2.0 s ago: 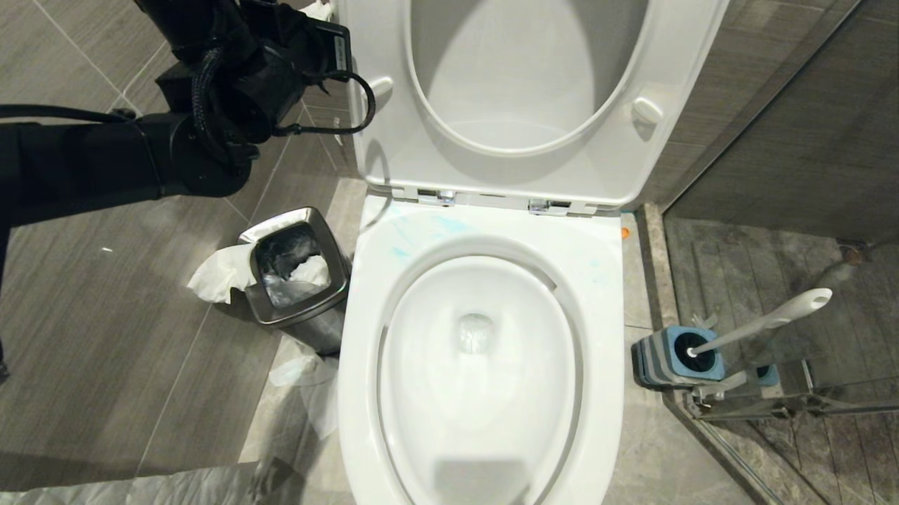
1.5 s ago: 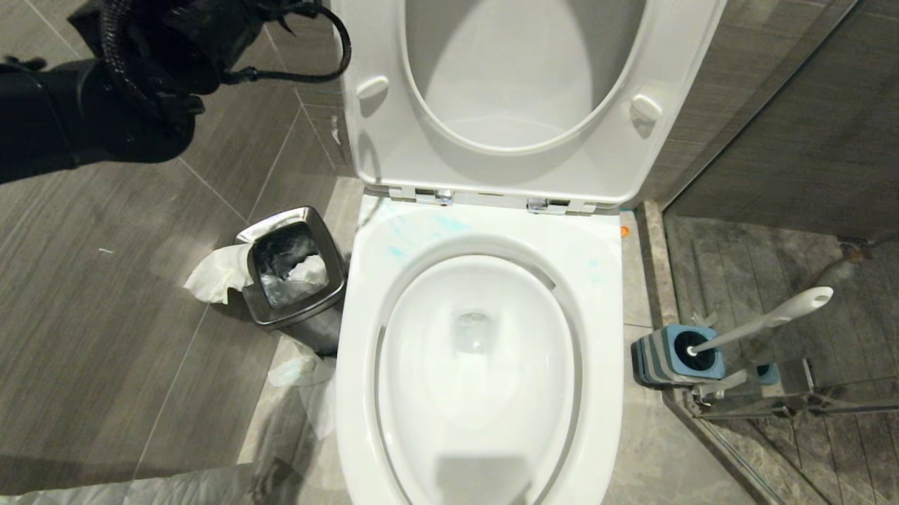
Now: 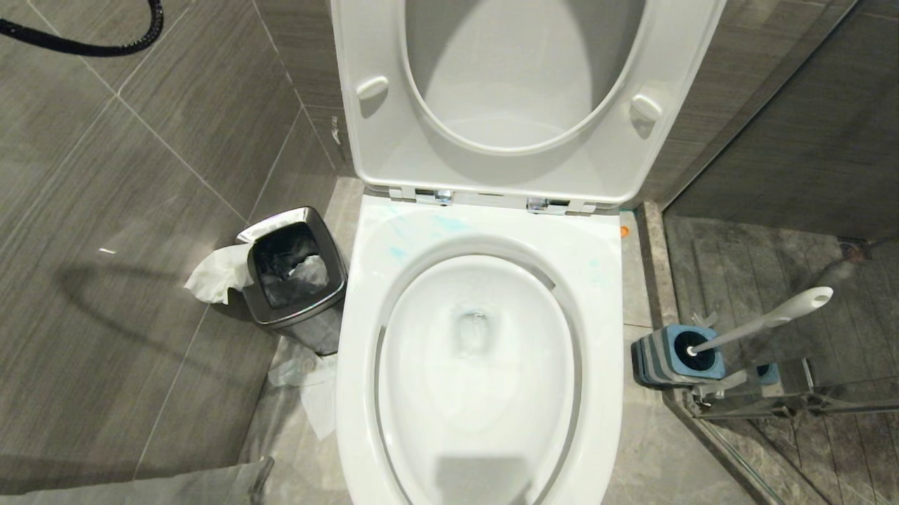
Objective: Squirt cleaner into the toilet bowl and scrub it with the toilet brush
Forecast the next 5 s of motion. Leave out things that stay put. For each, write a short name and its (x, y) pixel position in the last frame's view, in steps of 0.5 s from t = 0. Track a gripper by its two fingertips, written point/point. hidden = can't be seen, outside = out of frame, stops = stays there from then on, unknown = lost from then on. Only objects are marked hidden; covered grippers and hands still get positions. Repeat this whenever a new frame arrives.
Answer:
white toilet lid: (524, 49) (524, 49) (524, 49) (524, 49) (524, 49) (524, 49) (524, 49) (528, 48) (532, 48) (541, 47) (548, 46)
white toilet seat ring: (521, 63) (521, 63) (521, 63) (521, 63) (521, 63) (521, 63) (522, 63) (524, 62) (530, 62) (539, 61) (549, 62)
robot's left gripper: outside (205, 8)/(207, 8) (218, 11)/(219, 10) (258, 19)/(258, 18) (314, 19)/(315, 19) (335, 14)/(336, 14) (339, 23)/(340, 23) (363, 34)/(364, 34) (377, 40)/(378, 40) (379, 38)/(380, 38) (362, 31)/(362, 31)

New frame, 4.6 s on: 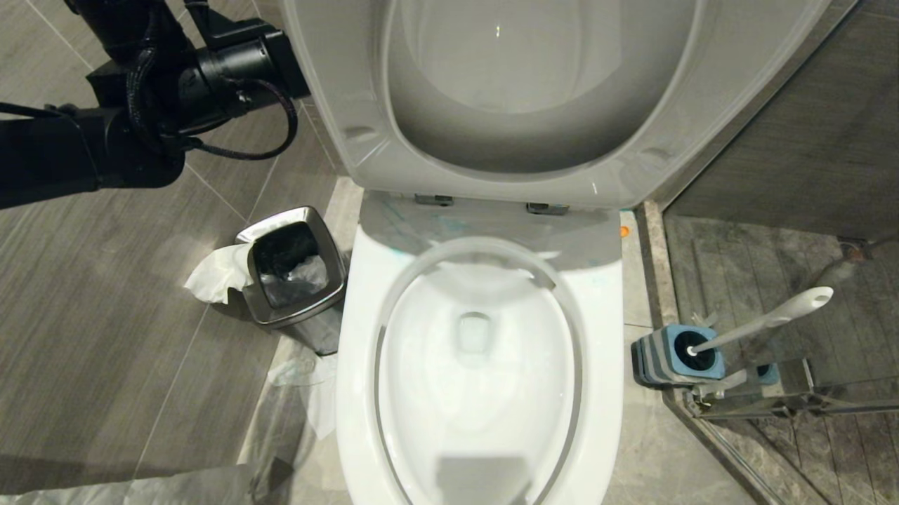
white toilet lid: (542, 46) (550, 47) (556, 52) (549, 62) (532, 83) (514, 116) (513, 132) (512, 147) (511, 162) (511, 185) (507, 228)
white toilet seat ring: (541, 60) (551, 63) (560, 76) (548, 165) (524, 237) (506, 265) (503, 286) (499, 305) (499, 320) (497, 333) (496, 344)
robot's left gripper: (378, 38)/(379, 38) (360, 32)/(361, 31) (352, 50)/(352, 50) (321, 51)/(321, 51) (312, 53)/(311, 53) (298, 54)/(297, 53) outside outside outside (410, 106)/(413, 107) (491, 196)/(494, 198)

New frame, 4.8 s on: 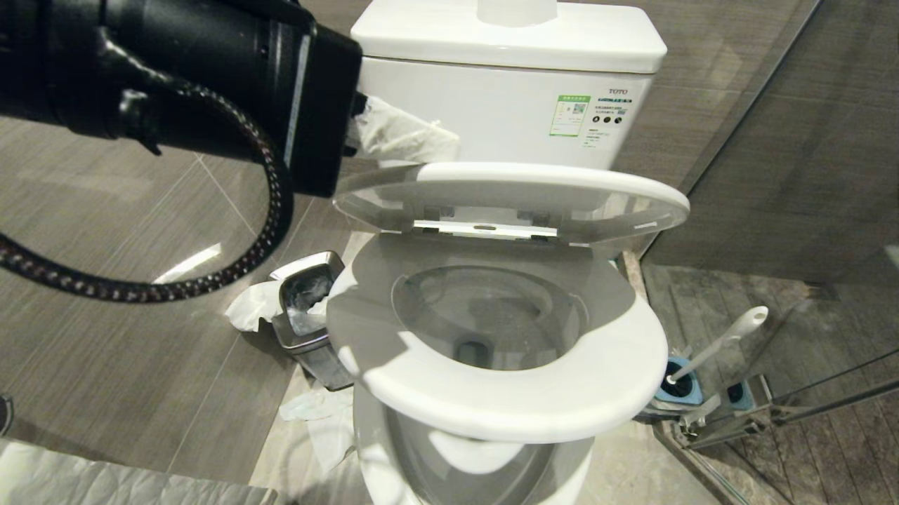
white toilet lid: (510, 202) (503, 268) (496, 334) (496, 334) (496, 334) (496, 335) (494, 344) (493, 354) (488, 369) (484, 375) (482, 374)
white toilet seat ring: (496, 341) (495, 349) (494, 356) (494, 356) (494, 356) (494, 357) (493, 362) (492, 367) (488, 376) hidden hidden
robot's left gripper: (459, 144)/(461, 145) (519, 365)/(521, 368) (509, 496)/(511, 500) (565, 422)/(567, 425) (546, 455)/(549, 460) (540, 489)/(544, 496) (472, 336)/(474, 339) (496, 343)/(498, 345) (496, 425)/(498, 427) (523, 446)/(525, 448) (523, 452)/(525, 454)

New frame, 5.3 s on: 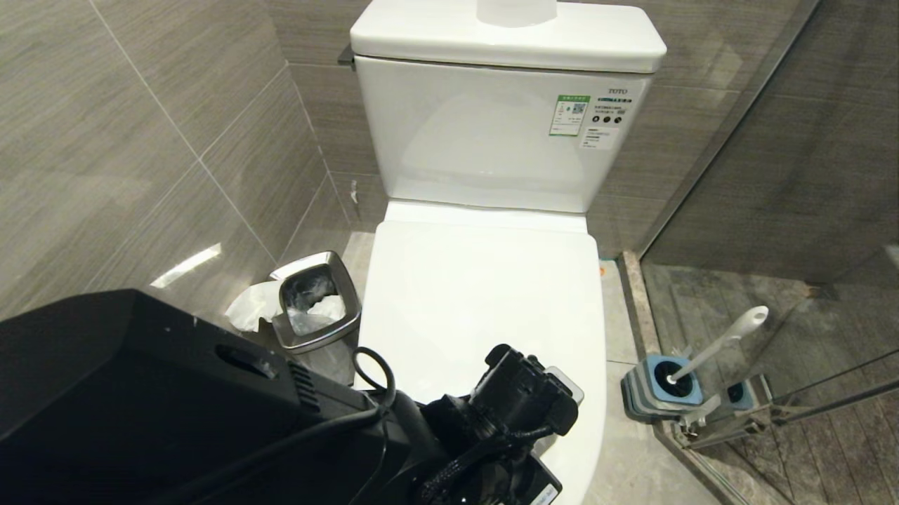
robot's left gripper: (513, 442)/(515, 443) (506, 436)/(508, 437) (471, 358)/(473, 359) (423, 213)/(425, 213) (344, 111)/(346, 111) (224, 52)/(226, 53) (51, 11)/(54, 11) outside stops

